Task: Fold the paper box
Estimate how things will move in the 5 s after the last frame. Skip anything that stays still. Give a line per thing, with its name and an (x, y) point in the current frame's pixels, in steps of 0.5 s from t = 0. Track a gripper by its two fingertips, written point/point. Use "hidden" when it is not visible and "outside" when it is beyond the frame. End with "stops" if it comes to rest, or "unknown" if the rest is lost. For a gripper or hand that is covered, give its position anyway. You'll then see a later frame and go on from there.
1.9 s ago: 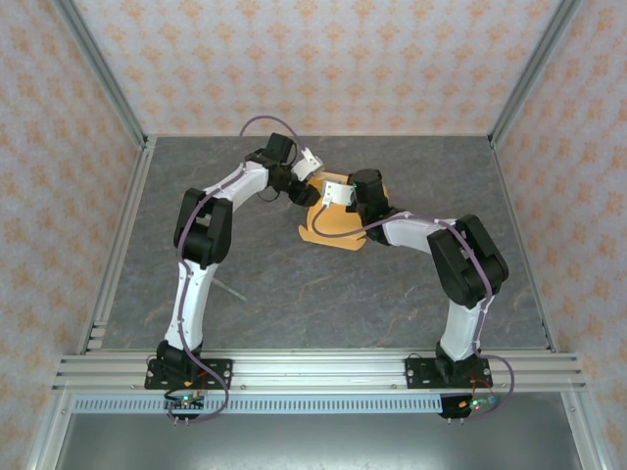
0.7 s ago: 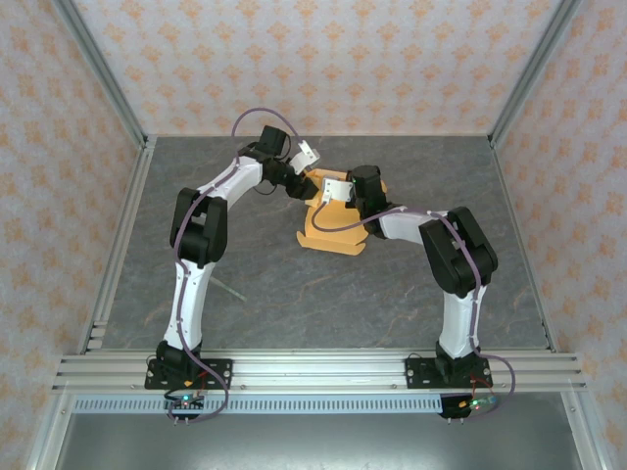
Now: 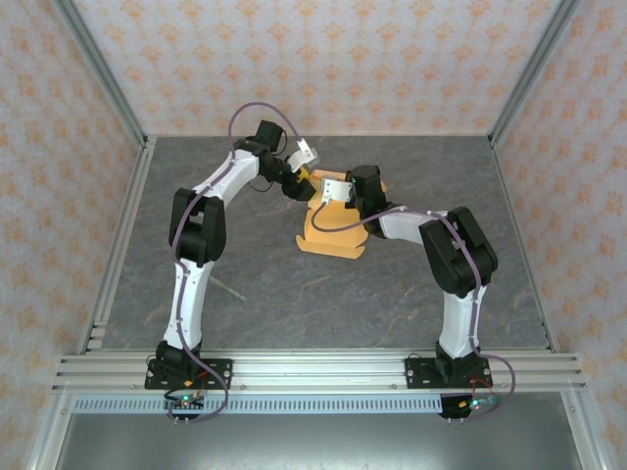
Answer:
robot's left gripper: (310, 181)/(317, 194) (308, 181)/(314, 190) (311, 181)/(316, 187) (310, 185)/(317, 193) (307, 186)/(315, 195) (306, 191)/(315, 198) (307, 192)/(316, 198) (307, 187)/(315, 192) (307, 182)/(315, 186) (308, 180)/(311, 182) (308, 178)/(310, 179)

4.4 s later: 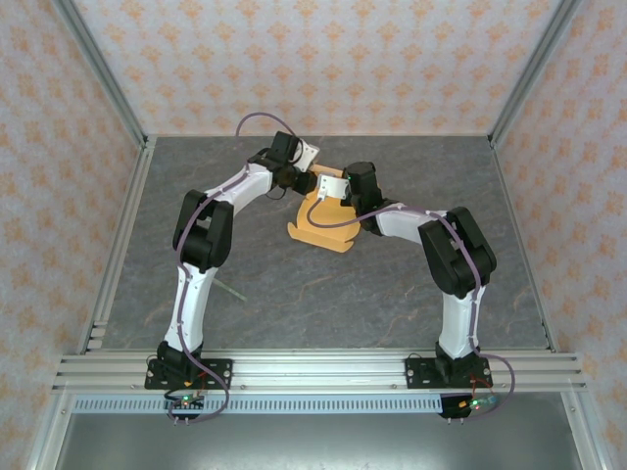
orange paper box: (331, 207) (330, 207) (328, 207) (327, 207) (327, 207) (326, 206) (326, 206) (325, 206) (320, 207) (316, 209) (312, 210)
robot's left gripper: (309, 181)/(312, 182) (309, 178)/(311, 179) (303, 178)/(311, 179) (296, 180)/(309, 182) (299, 183)/(309, 185) (307, 174)/(312, 175) (307, 174)/(312, 175) (309, 175)/(310, 175) (293, 181)/(294, 181) (284, 185)/(285, 186) (285, 185)/(286, 185)
robot's right gripper: (345, 174)/(345, 174) (343, 174)/(343, 174) (343, 174)/(343, 174) (341, 176)/(341, 175) (342, 175)/(342, 175) (342, 175)/(342, 175) (343, 175)/(343, 175) (342, 175)/(343, 170) (332, 182)/(346, 162) (322, 159)/(344, 158) (324, 174)/(341, 180)

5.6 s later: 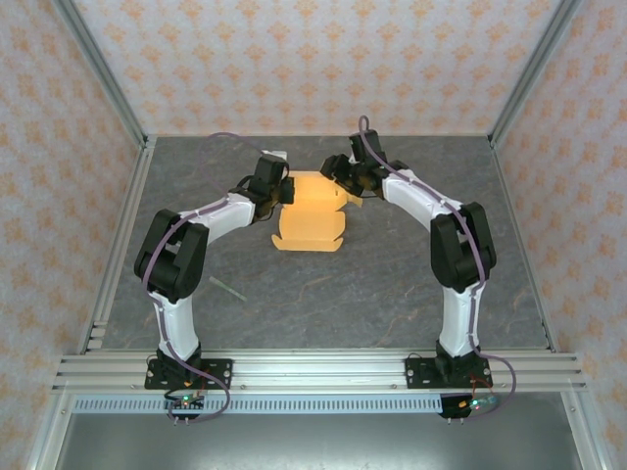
robot's right gripper: (325, 171)/(337, 180) (326, 197)/(345, 202) (329, 200)/(347, 204) (326, 197)/(336, 198) (321, 200)/(330, 201) (341, 196)/(359, 193) (369, 184)/(381, 185) (346, 186)/(356, 185) (338, 191)/(346, 189) (336, 192)/(343, 189) (333, 186)/(339, 183)

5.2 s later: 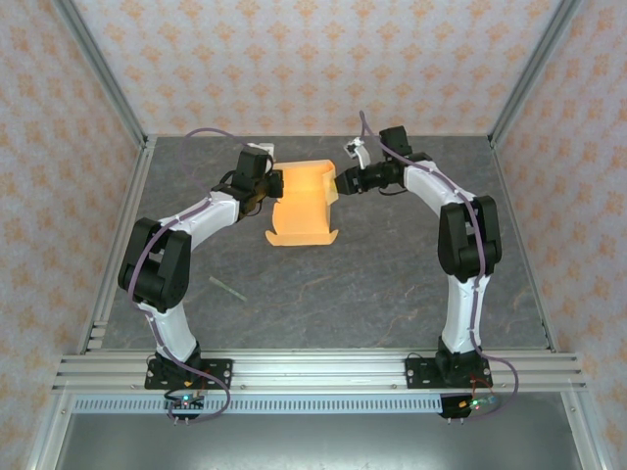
orange paper box: (303, 202) (308, 199) (311, 201) (312, 201) (313, 201) (313, 201) (312, 200) (306, 202) (296, 215) (285, 228) (281, 245)
robot's left gripper: (276, 177)/(277, 177) (276, 178)/(277, 178) (278, 180)/(279, 180) (280, 180)/(281, 180) (279, 178)/(280, 178) (281, 176)/(282, 176) (279, 177)/(280, 177) (277, 176)/(278, 176) (274, 182)/(275, 182) (268, 198)/(270, 198) (270, 227)/(271, 228)
robot's right gripper: (331, 187)/(337, 184) (329, 179)/(335, 176) (327, 180)/(334, 177) (330, 175)/(335, 174) (335, 175)/(337, 174) (338, 173)/(341, 173) (335, 176)/(343, 175) (325, 185)/(343, 183) (317, 185)/(344, 182) (343, 189)/(373, 188) (357, 211)/(387, 210)

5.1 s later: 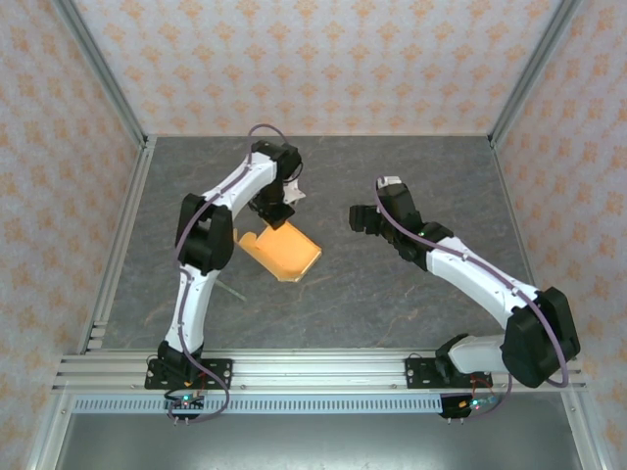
orange paper box: (280, 249) (291, 246) (298, 245) (298, 245) (298, 245) (299, 244) (306, 244) (315, 246) (325, 247) (324, 239) (322, 233)
robot's left gripper: (272, 228)/(273, 228) (286, 226)/(289, 229) (292, 214)/(303, 227) (260, 173)/(278, 180) (227, 245)/(238, 242) (259, 257)/(265, 255) (288, 239)/(294, 237) (306, 211)/(312, 209) (260, 205)/(270, 202) (248, 215)/(258, 212) (228, 230)/(243, 225)
robot's right gripper: (357, 211)/(387, 210) (365, 215)/(395, 214) (360, 223)/(388, 222) (339, 235)/(358, 235) (334, 234)/(352, 233) (340, 240)/(353, 239) (356, 251)/(366, 251) (364, 269)/(372, 269) (329, 283)/(334, 282) (313, 278)/(317, 278) (296, 267)/(303, 265)

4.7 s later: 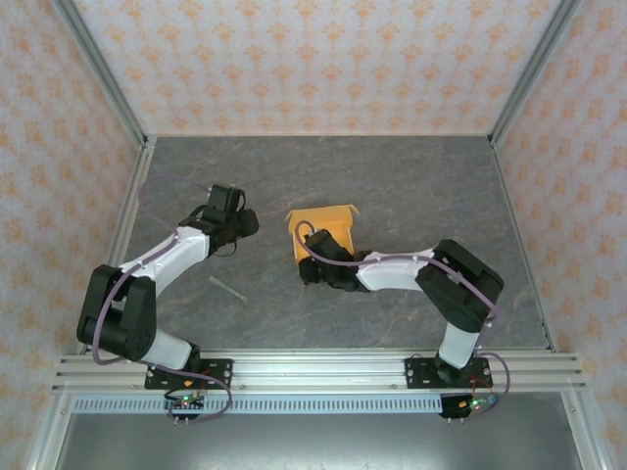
grey-green pen: (228, 289) (228, 289) (228, 289) (230, 290) (246, 273) (271, 245) hidden hidden hidden (315, 237) (315, 237)
robot's left gripper: (241, 224)/(251, 221) (214, 247)/(233, 240) (204, 289)/(225, 278) (216, 293)/(231, 288) (231, 288)/(235, 288) (270, 245)/(272, 246) (310, 240)/(311, 242) (318, 237)/(319, 241) (321, 232)/(323, 243) (275, 222)/(290, 233) (263, 228)/(284, 234)
robot's right gripper: (303, 267)/(307, 267) (290, 271)/(302, 266) (291, 272)/(305, 263) (293, 274)/(307, 264) (297, 270)/(311, 260) (327, 250)/(345, 243) (376, 243)/(396, 245) (379, 246)/(399, 249) (379, 246)/(399, 248) (358, 233)/(379, 231) (349, 218)/(363, 216)

